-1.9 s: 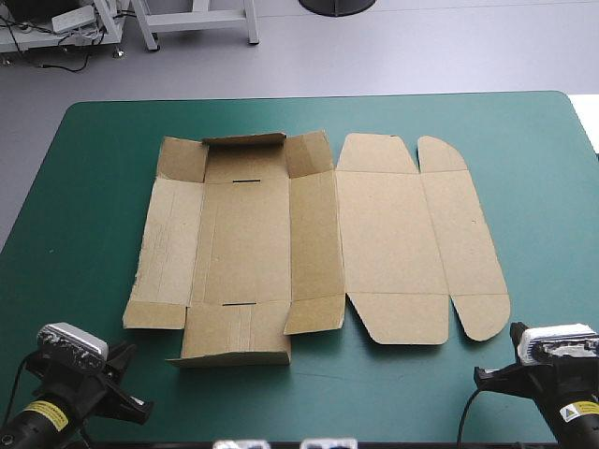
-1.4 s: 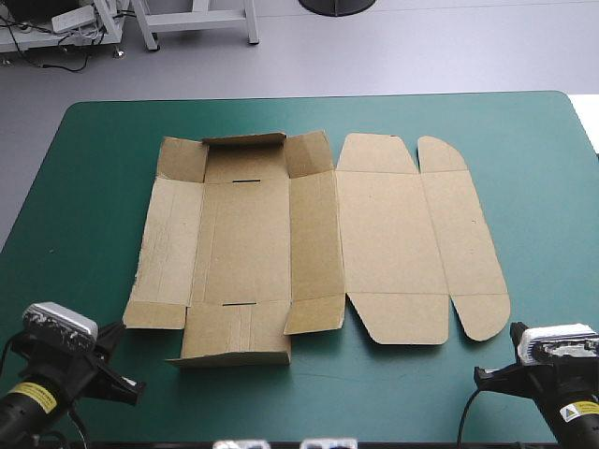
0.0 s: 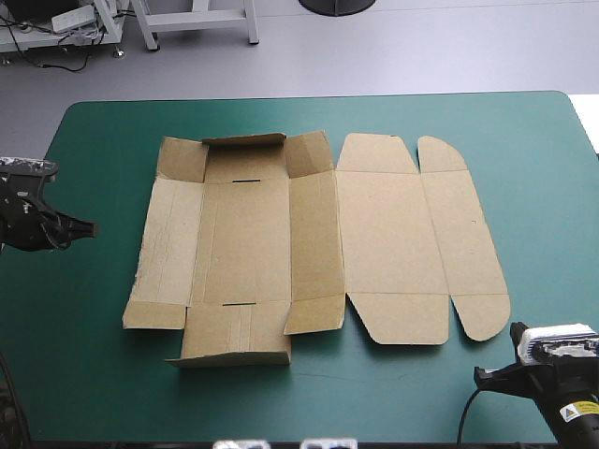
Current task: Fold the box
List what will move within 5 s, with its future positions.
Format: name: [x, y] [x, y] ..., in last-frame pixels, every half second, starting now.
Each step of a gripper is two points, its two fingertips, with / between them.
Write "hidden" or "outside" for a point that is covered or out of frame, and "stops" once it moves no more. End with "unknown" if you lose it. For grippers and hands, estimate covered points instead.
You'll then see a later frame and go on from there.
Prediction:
brown cardboard box: [316, 245] [316, 245] [316, 245] [316, 245] [318, 244] [329, 244] [336, 252] [336, 270] [329, 292] [326, 306] [329, 313]
left gripper: [77, 237]/[58, 244] [106, 248]/[86, 258] [133, 259]/[114, 267] [155, 259]/[134, 270] [174, 271]/[153, 279] [197, 278]/[181, 282] [196, 255]/[189, 255] [203, 209]/[197, 206] [230, 189]/[223, 187] [250, 190]/[243, 189] [267, 200]/[260, 198]
right gripper: [513, 326]/[520, 324] [514, 326]/[522, 324] [515, 326]/[523, 324] [517, 326]/[524, 324] [517, 326]/[524, 324] [517, 326]/[524, 324] [517, 326]/[524, 324] [518, 324]/[525, 322] [521, 319]/[528, 317] [539, 316]/[546, 313] [565, 312]/[571, 307]

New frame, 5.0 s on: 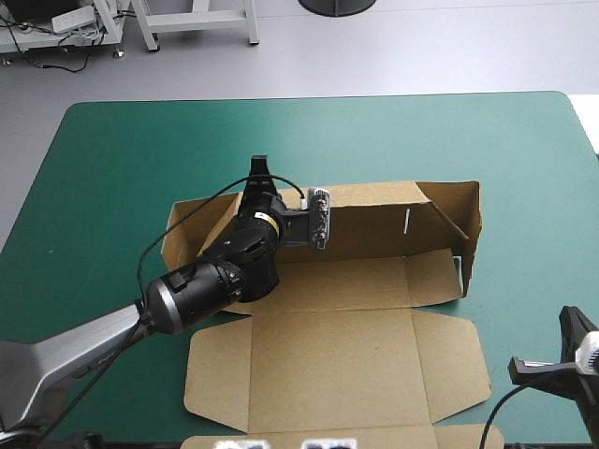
left gripper: [267, 199]/[260, 197] [266, 208]/[259, 204] [266, 212]/[260, 207] [268, 216]/[262, 211] [268, 216]/[262, 211] [268, 216]/[262, 211] [268, 214]/[262, 210] [267, 205]/[262, 200] [266, 193]/[261, 188] [266, 187]/[261, 181] [266, 187]/[261, 181]
right gripper: [564, 313]/[571, 309] [575, 279]/[583, 274] outside [495, 143]/[498, 147] [472, 166]/[474, 173] [474, 204]/[477, 209] [480, 226]/[484, 231] [476, 226]/[479, 231] [471, 220]/[473, 225] [462, 228]/[464, 233] [456, 245]/[458, 251]

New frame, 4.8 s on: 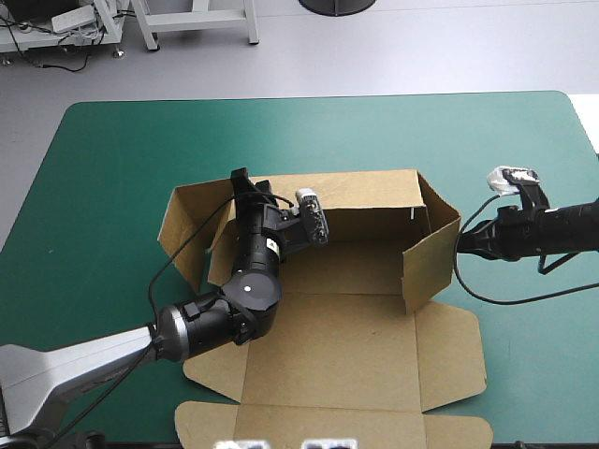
brown cardboard box: [328, 307] [328, 307] [328, 306] [328, 305] [334, 301] [342, 296] [346, 289] [347, 283] [349, 289] [353, 295] [355, 301]
left gripper: [266, 187]/[261, 181] [266, 187]/[261, 181] [266, 187]/[261, 181] [264, 186]/[260, 181] [264, 186]/[259, 181] [267, 186]/[262, 181] [270, 186]/[265, 180] [272, 186]/[268, 180] [282, 188]/[277, 183] [292, 189]/[288, 184] [305, 184]/[303, 178]
right gripper: [455, 242]/[457, 248] [453, 252]/[455, 258] [439, 263]/[442, 269] [431, 257]/[436, 265] [421, 243]/[425, 251] [415, 221]/[418, 229] [406, 204]/[412, 209] [401, 194]/[414, 190] [407, 184]/[425, 178] [409, 184]/[426, 181] [409, 185]/[425, 183]

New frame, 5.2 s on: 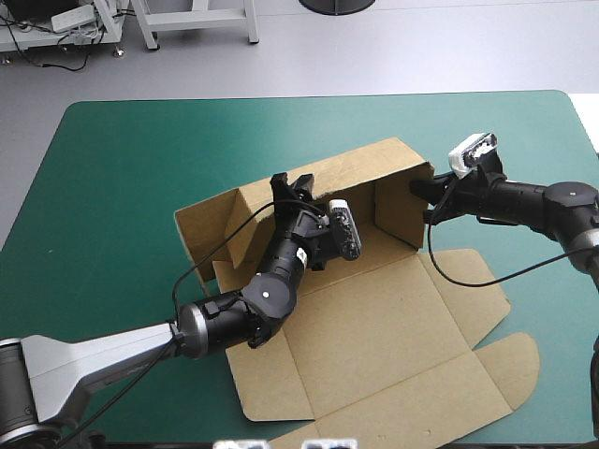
brown cardboard box: [356, 302] [374, 311] [361, 311] [357, 312] [356, 310] [365, 310] [365, 318] stops
left gripper: [310, 181]/[308, 175] [353, 221]/[355, 206] [350, 225]/[354, 205] [303, 166]/[299, 137] [181, 139]/[150, 119] [129, 178]/[107, 169] [137, 194]/[115, 189] [142, 195]/[120, 190] [144, 195]/[123, 190] [147, 195]/[126, 190] [151, 195]/[129, 190]
right gripper: [409, 186]/[425, 184] [410, 192]/[424, 191] [410, 191]/[420, 192] [410, 192]/[420, 194] [421, 193]/[430, 196] [424, 192]/[432, 194] [402, 197]/[413, 198] [398, 198]/[414, 196] [419, 170]/[436, 163] [436, 154]/[456, 144] [433, 212]/[454, 207]

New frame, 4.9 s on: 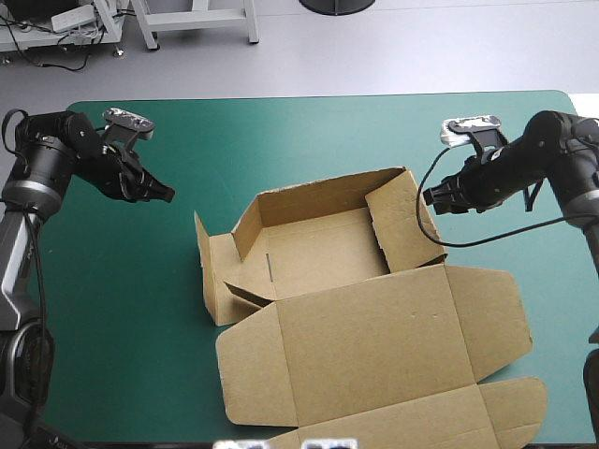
brown cardboard box: [367, 318] [367, 318] [365, 318] [358, 313] [372, 243] [387, 172] [358, 171] [369, 168] [378, 168] [388, 167] [390, 167]
left gripper: [151, 195]/[129, 190] [151, 195]/[129, 190] [151, 195]/[130, 190] [150, 194]/[137, 192] [139, 169]/[130, 168] [128, 143]/[123, 145] [160, 129]/[158, 133] [210, 121]/[209, 125] [226, 122]/[225, 126] [244, 122]/[243, 128] [249, 122]/[248, 128]
right gripper: [436, 210]/[457, 204] [420, 221]/[444, 218] [405, 224]/[431, 221] [402, 214]/[414, 214] [437, 150]/[448, 151] [471, 85]/[482, 87] [468, 62]/[479, 66] [472, 65]/[484, 69] [471, 68]/[482, 71] [473, 71]/[484, 74] [471, 74]/[482, 76]

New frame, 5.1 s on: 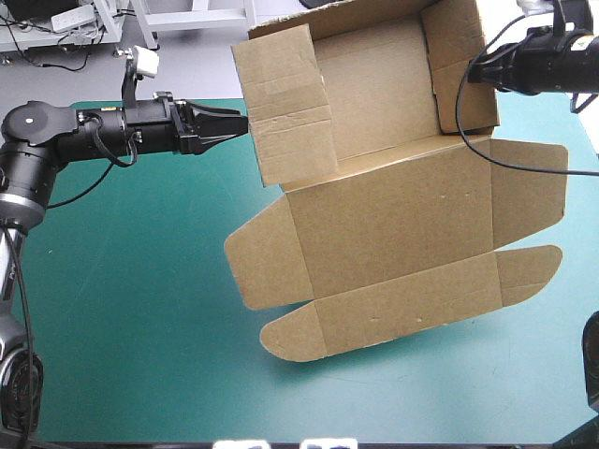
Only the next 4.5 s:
brown cardboard box: [389, 167] [374, 173] [349, 184] [334, 191] [325, 197] [322, 227] [319, 263] [316, 296] [317, 296] [325, 287]
left gripper: [249, 122]/[248, 128] [247, 120]/[246, 128] [239, 119]/[236, 128] [226, 121]/[220, 131] [216, 123]/[207, 132] [221, 147]/[212, 153] [230, 175]/[220, 178] [238, 201]/[228, 201] [243, 206]/[232, 206] [249, 199]/[239, 198]
right gripper: [470, 74]/[481, 77] [454, 79]/[465, 82] [425, 88]/[436, 91] [405, 94]/[417, 97] [392, 98]/[403, 100] [387, 129]/[397, 130] [384, 166]/[394, 166] [381, 201]/[390, 199] [376, 209]/[392, 206] [383, 194]/[398, 189]

